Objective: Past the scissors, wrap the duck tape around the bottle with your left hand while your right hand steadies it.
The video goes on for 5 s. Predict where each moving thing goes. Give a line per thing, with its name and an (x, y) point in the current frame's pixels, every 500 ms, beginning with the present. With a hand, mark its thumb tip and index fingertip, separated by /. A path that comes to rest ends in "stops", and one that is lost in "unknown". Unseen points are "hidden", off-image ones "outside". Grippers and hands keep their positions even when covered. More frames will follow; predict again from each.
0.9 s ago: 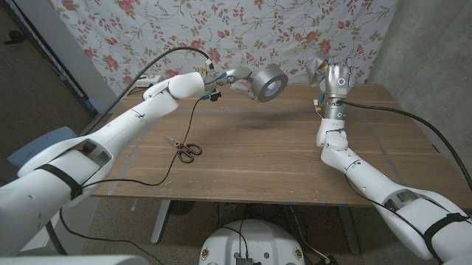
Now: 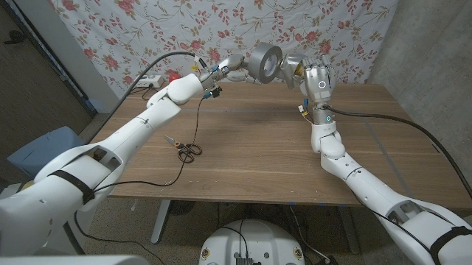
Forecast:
gray duct tape roll: (265, 63) (263, 61) (263, 71) (263, 81) (262, 90) (258, 99) (255, 106) (254, 112) (254, 114) (252, 113) (250, 113)
left robot hand: (255, 81)/(258, 63) (254, 79)/(256, 61) (254, 86)/(258, 70) (254, 94)/(259, 78) (252, 102)/(259, 86) (248, 110)/(256, 94) (245, 116)/(253, 103) (244, 120)/(251, 108) (245, 120)/(251, 109) (244, 117)/(251, 107) (245, 110)/(251, 98)
right robot hand: (291, 88)/(304, 61) (285, 88)/(291, 63) (285, 92)/(286, 70) (285, 96)/(280, 77) (283, 104)/(274, 86) (278, 114)/(269, 96) (272, 119)/(265, 104) (271, 124)/(264, 109) (275, 124)/(267, 111) (280, 121)/(273, 109) (272, 113)/(267, 104)

